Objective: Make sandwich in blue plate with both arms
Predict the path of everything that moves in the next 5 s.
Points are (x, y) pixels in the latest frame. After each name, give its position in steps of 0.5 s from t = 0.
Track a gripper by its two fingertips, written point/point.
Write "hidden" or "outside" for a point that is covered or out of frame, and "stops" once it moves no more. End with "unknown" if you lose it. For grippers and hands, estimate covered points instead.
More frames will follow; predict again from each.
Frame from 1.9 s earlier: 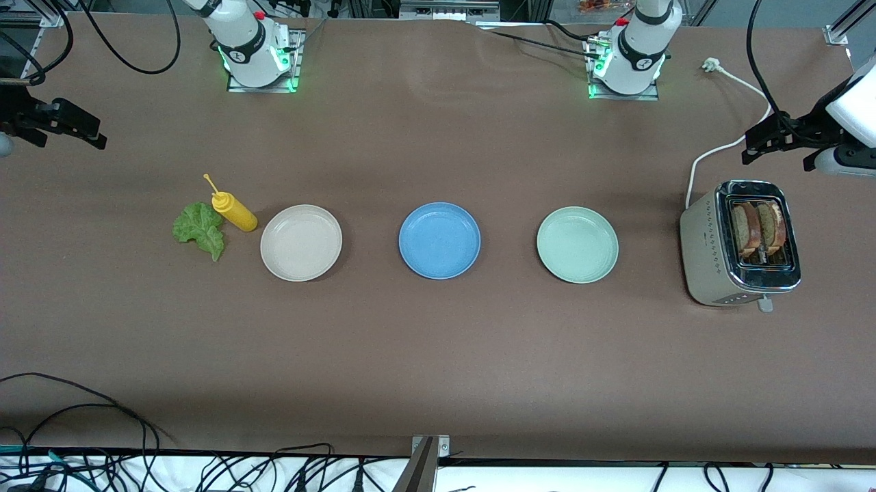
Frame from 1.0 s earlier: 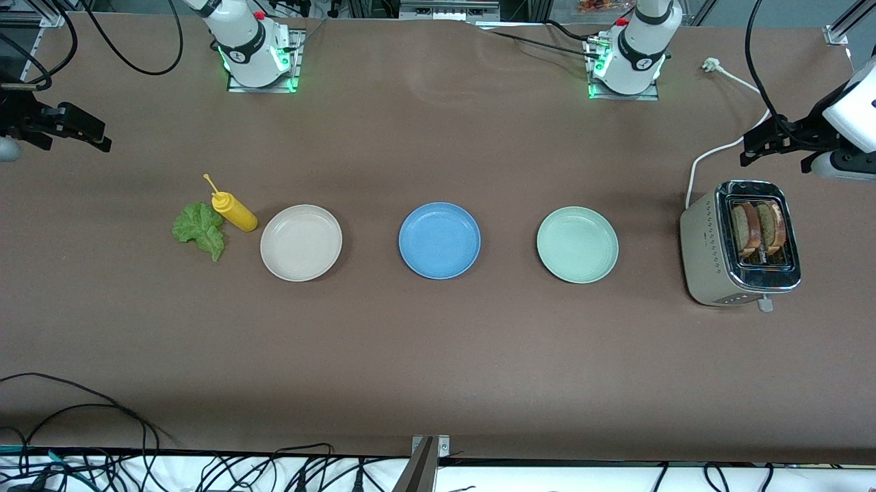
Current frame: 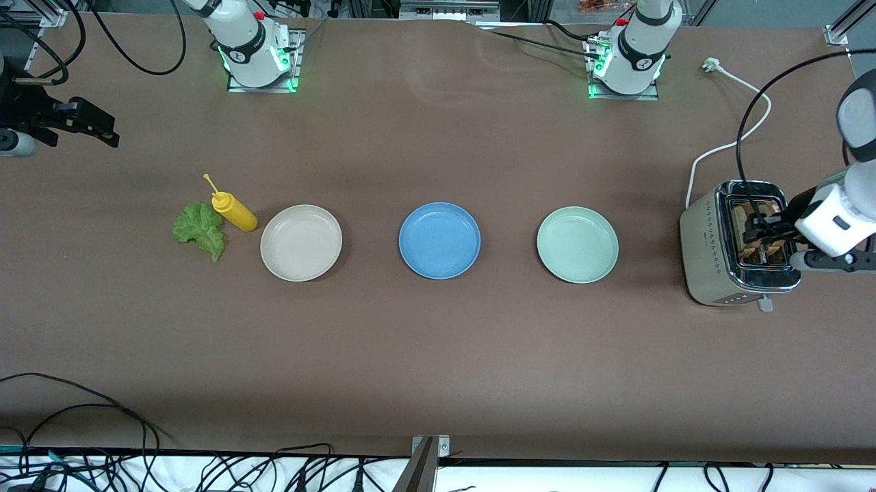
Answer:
slice of toast: (742, 232) (742, 232) (742, 232) (742, 232) (742, 232) (744, 232) (760, 235) (782, 238) (794, 240) (726, 233) (658, 226)
robot's left gripper: (745, 237)/(763, 238) (741, 242)/(760, 243) (746, 239)/(769, 240) (746, 238)/(769, 238) (742, 235)/(764, 236) (746, 236)/(754, 236) (750, 239)/(755, 239) (773, 243)/(778, 243) (819, 236)/(825, 236) (771, 222)/(776, 223) (683, 218)/(688, 220)

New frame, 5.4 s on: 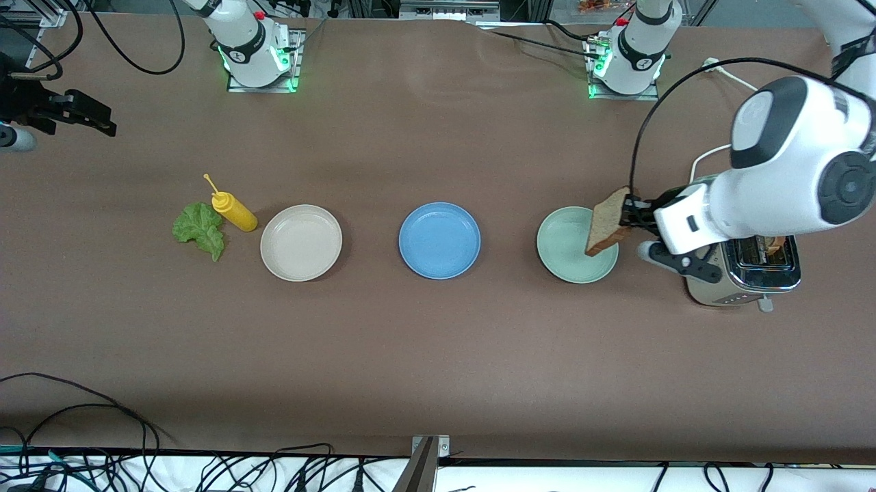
slice of toast: (609, 221) (541, 222) (482, 224) (446, 223) (427, 223) (424, 225) (429, 232) (434, 234) (439, 237) stops
robot's left gripper: (621, 220)/(625, 221) (551, 220)/(554, 221) (487, 222)/(490, 223) (448, 224)/(452, 225) (431, 222)/(434, 223) (429, 228)/(433, 229) (432, 234)/(436, 234) (430, 239)/(456, 243) (438, 247)/(472, 254) (465, 247)/(503, 254) (513, 230)/(558, 236)
robot's right gripper: (55, 129)/(111, 131) (52, 126)/(108, 129) (53, 126)/(109, 128) (55, 126)/(111, 128) (55, 126)/(111, 128) (55, 126)/(111, 128) (55, 126)/(111, 128) (55, 126)/(111, 128) (55, 126)/(111, 128) (65, 141)/(117, 138) (86, 196)/(127, 176)

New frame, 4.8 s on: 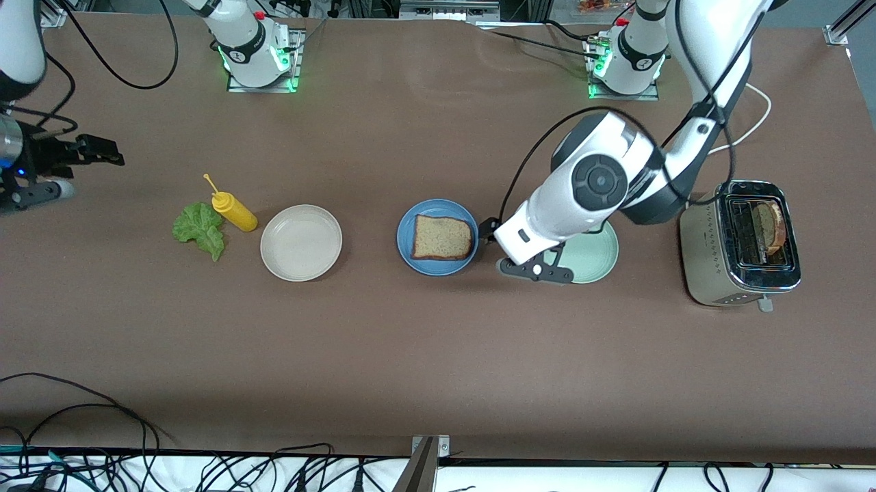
green lettuce leaf: (200, 230) (200, 230) (200, 230) (200, 230) (201, 229) (199, 232) (178, 230) (146, 215) (164, 206) (239, 206) (335, 202)
robot's left gripper: (489, 238)/(531, 246) (563, 225)/(613, 226) (647, 208)/(701, 211) (702, 186)/(759, 193) (706, 169)/(763, 176) (705, 167)/(761, 175) (705, 167)/(761, 175) (704, 167)/(761, 175) (704, 167)/(761, 175) (711, 168)/(767, 176) (716, 168)/(772, 178)
robot's right gripper: (73, 174)/(120, 161) (108, 224)/(140, 198) (142, 246)/(167, 218) (161, 247)/(184, 220) (176, 245)/(198, 221) (187, 238)/(193, 231) (175, 230)/(176, 229) (128, 210)/(129, 209) (134, 202)/(135, 201) (231, 202)/(232, 201) (332, 202)/(333, 201)

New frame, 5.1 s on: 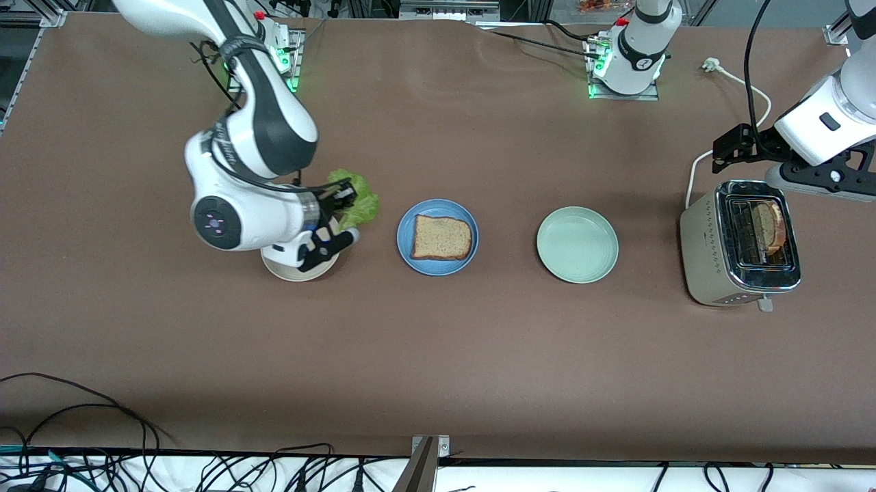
green lettuce leaf: (350, 201) (410, 218) (443, 228) (446, 229) (434, 238) stops
robot's right gripper: (344, 203)/(346, 203) (408, 223)/(409, 222) (443, 232)/(445, 232) (443, 232)/(451, 230) (410, 228)/(443, 217) (342, 211)/(382, 199) (261, 201)/(306, 190) (184, 186)/(228, 168) (139, 205)/(170, 172) (130, 211)/(147, 176) (177, 223)/(183, 187)

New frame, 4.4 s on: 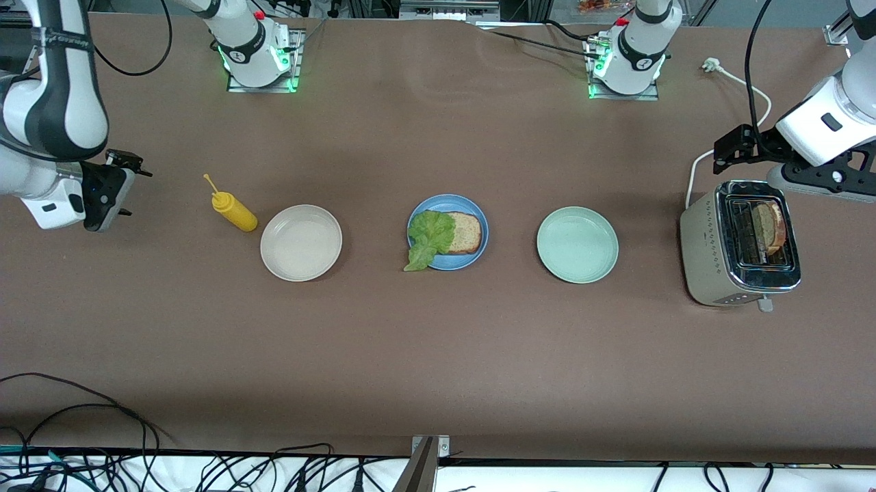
yellow mustard bottle: (234, 210) (234, 210) (234, 210) (234, 210) (234, 210) (229, 214) (215, 223) (224, 230) (269, 229) (304, 233) (323, 242)
robot's right gripper: (127, 211)/(147, 175) (169, 222)/(177, 186) (207, 222)/(206, 186) (224, 224)/(221, 190) (236, 229)/(233, 195) (243, 224)/(242, 210) (224, 227)/(224, 224) (222, 240)/(223, 237) (268, 245)/(269, 243) (299, 245)/(299, 242) (334, 250)/(334, 247)

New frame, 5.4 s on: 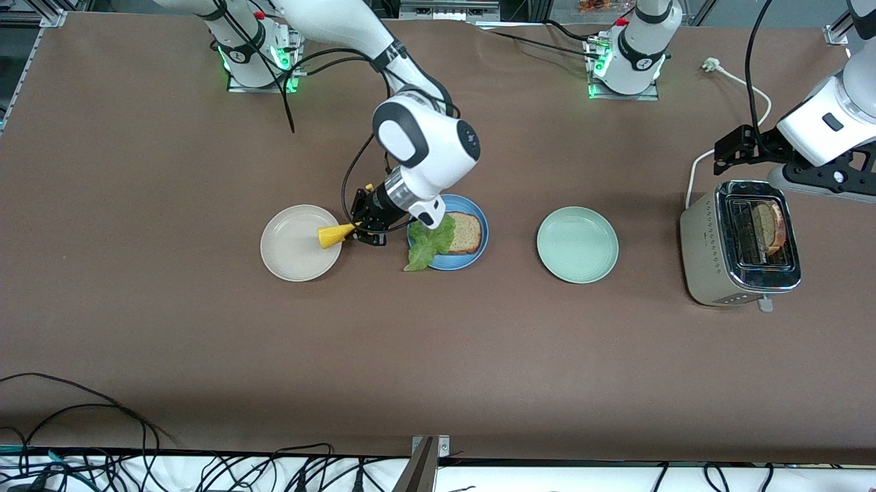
yellow mustard bottle: (344, 231) (334, 225) (334, 226) (304, 231) (257, 225) (224, 225) (206, 232) (204, 219) (215, 215) (222, 220) (226, 225)
robot's left gripper: (717, 170)/(774, 180) (717, 170)/(774, 180) (717, 170)/(774, 180) (717, 170)/(774, 180) (717, 170)/(774, 180) (717, 171)/(774, 181) (718, 174)/(774, 184) (724, 206)/(779, 213) (732, 231)/(784, 234) (743, 250)/(795, 253) (749, 255)/(800, 259)
robot's right gripper: (347, 238)/(346, 236) (339, 233)/(337, 230) (339, 234)/(338, 230) (311, 240)/(310, 236) (267, 242)/(268, 237) (217, 250)/(217, 246) (212, 247)/(210, 243) (215, 222)/(214, 219) (228, 216)/(227, 213) (239, 222)/(238, 220) (238, 229)/(238, 227)

